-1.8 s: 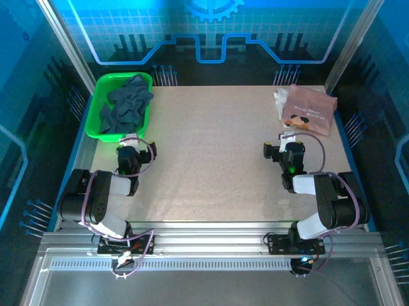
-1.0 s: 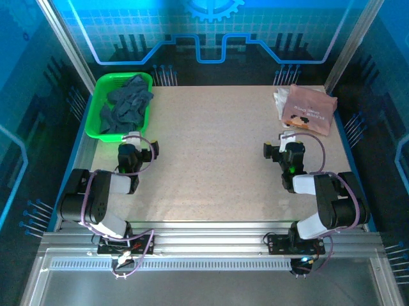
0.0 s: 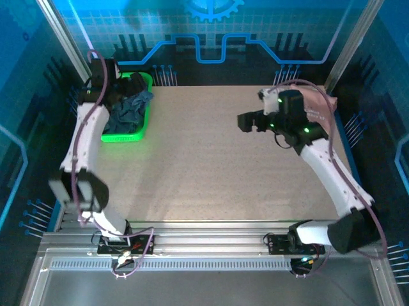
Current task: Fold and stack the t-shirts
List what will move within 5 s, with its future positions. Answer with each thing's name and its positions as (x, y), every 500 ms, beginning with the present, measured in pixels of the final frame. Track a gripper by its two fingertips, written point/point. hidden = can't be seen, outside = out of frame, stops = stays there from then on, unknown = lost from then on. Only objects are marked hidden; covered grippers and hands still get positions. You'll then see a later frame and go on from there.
dark blue t-shirt: (127, 106) (127, 106) (128, 105) (137, 95) (180, 68) (216, 116) (215, 131) (215, 131) (215, 131) (216, 131) (222, 130)
robot's left gripper: (116, 93)/(138, 83) (127, 113)/(142, 103) (135, 114)/(140, 111) (126, 70)/(126, 69) outside (209, 81)/(211, 80) (166, 118)/(182, 105) (199, 150)/(211, 144) (205, 148)/(214, 144) (207, 153)/(210, 151) (206, 138)/(206, 138)
robot's right gripper: (240, 118)/(261, 113) (209, 123)/(227, 117) (211, 129)/(228, 123) (219, 125)/(237, 121) (233, 118)/(252, 119) (251, 130)/(269, 133) (241, 158)/(260, 161) (234, 155)/(249, 160) (237, 148)/(247, 153) (241, 147)/(241, 147) (244, 130)/(244, 130)

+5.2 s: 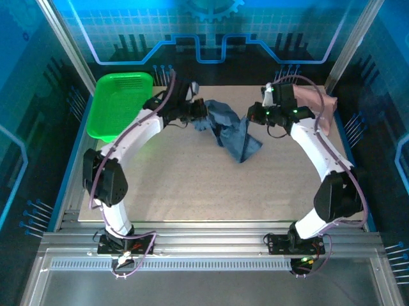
dark blue t-shirt: (230, 129) (219, 101) (229, 110) (254, 142) (258, 149) (258, 149) (258, 149) (258, 149) (256, 146) (246, 130) (230, 119)
robot's left gripper: (205, 114)/(206, 113) (171, 60)/(171, 60) (142, 43)/(142, 43) (155, 55)/(155, 55) (209, 138)/(220, 134) (209, 145)/(219, 143) (212, 152)/(219, 151) (214, 156)/(216, 156) (211, 155)/(212, 155) (192, 106)/(192, 106) (157, 76)/(157, 76)
robot's right gripper: (248, 114)/(248, 114) (275, 68)/(275, 68) (317, 77)/(317, 77) (311, 115)/(312, 118) (304, 133)/(308, 140) (287, 134)/(299, 144) (280, 155)/(294, 164) (289, 164)/(303, 173) (296, 156)/(297, 156) (303, 121)/(303, 121) (312, 99)/(312, 99)

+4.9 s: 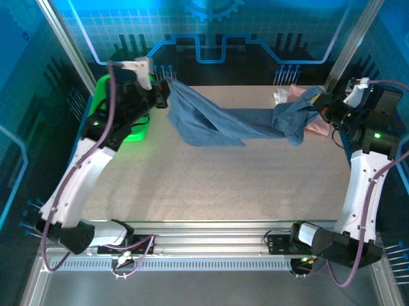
dark blue t-shirt: (233, 119) (218, 116) (208, 119) (206, 131) (206, 131) (206, 131) (203, 130) (208, 131) (213, 135) (209, 141) (206, 144)
robot's left gripper: (167, 83)/(167, 83) (141, 63)/(141, 63) (154, 52)/(154, 52) (172, 89)/(189, 80) (161, 146)/(176, 137) (162, 164)/(175, 155) (170, 161)/(172, 159) (165, 133)/(165, 132) (147, 133)/(147, 133) (151, 150)/(152, 150) (159, 148)/(160, 148)
robot's right gripper: (313, 100)/(313, 100) (309, 99)/(309, 99) (294, 111)/(294, 111) (284, 105)/(289, 116) (248, 133)/(258, 137) (243, 153)/(253, 156) (250, 156)/(252, 156) (262, 136)/(262, 136) (273, 130)/(273, 130) (273, 122)/(281, 130) (240, 159)/(254, 156)

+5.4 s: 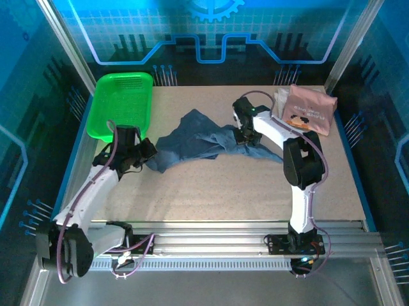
dark blue t-shirt: (204, 143) (210, 136) (204, 151) (207, 146) (208, 146) (210, 145) (210, 145) (210, 145) (211, 146) (213, 148) (217, 153)
robot's left gripper: (154, 150)/(154, 150) (143, 149)/(143, 149) (132, 143)/(132, 143) (144, 143)/(144, 143) (150, 147)/(150, 147) (152, 146)/(152, 146) (150, 148)/(150, 148) (149, 150)/(149, 150) (149, 150)/(149, 150) (138, 149)/(139, 149) (138, 159)/(139, 159)
robot's right gripper: (244, 141)/(245, 141) (257, 117)/(257, 117) (247, 135)/(247, 135) (247, 114)/(252, 120) (249, 131)/(259, 135) (269, 133)/(278, 140) (267, 130)/(275, 136) (257, 149)/(264, 153) (252, 150)/(252, 150) (289, 126)/(289, 126) (296, 151)/(296, 157)

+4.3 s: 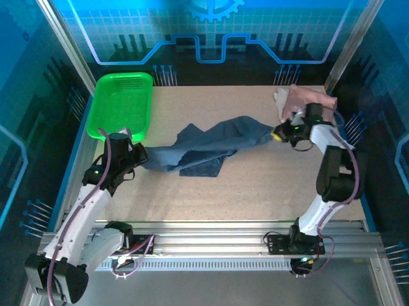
dark blue t-shirt: (212, 146) (216, 151) (220, 156) (219, 156) (217, 154) (215, 152) (216, 153) stops
robot's left gripper: (142, 150)/(143, 150) (138, 152)/(138, 152) (143, 166)/(143, 166) (143, 162)/(144, 162) (140, 145)/(140, 145) (142, 146)/(142, 146) (150, 154)/(150, 154) (153, 154)/(153, 154) (145, 158)/(157, 148) (137, 176)/(146, 167) (142, 173)/(147, 166)
robot's right gripper: (272, 134)/(272, 134) (288, 143)/(288, 143) (288, 145)/(293, 155) (255, 167)/(266, 169) (267, 162)/(267, 162) (271, 144)/(279, 143) (267, 160)/(279, 164) (260, 177)/(270, 181) (270, 179)/(270, 179) (275, 176)/(275, 176) (276, 173)/(276, 173)

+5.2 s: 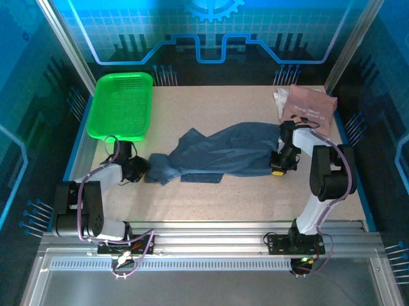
dark blue t-shirt: (219, 153) (219, 153) (213, 150) (211, 129) (219, 108) (221, 95) (227, 92) (227, 113) (227, 127) (227, 131) (227, 131)
robot's left gripper: (144, 171)/(148, 166) (142, 168)/(143, 167) (137, 152)/(137, 152) (110, 85)/(111, 85) (98, 30)/(98, 29) (128, 5)/(128, 5) (118, 0)/(118, 0) (154, 95)/(154, 95) (140, 183)/(156, 169) (157, 181)/(172, 167) (161, 183)/(172, 172)
robot's right gripper: (275, 173)/(275, 173) (276, 172)/(276, 172) (276, 158)/(276, 158) (308, 98)/(308, 98) (338, 57)/(338, 57) (320, 43)/(320, 43) (316, 30)/(316, 30) (305, 106)/(305, 106) (309, 160)/(316, 172) (307, 156)/(315, 168) (296, 148)/(304, 157)

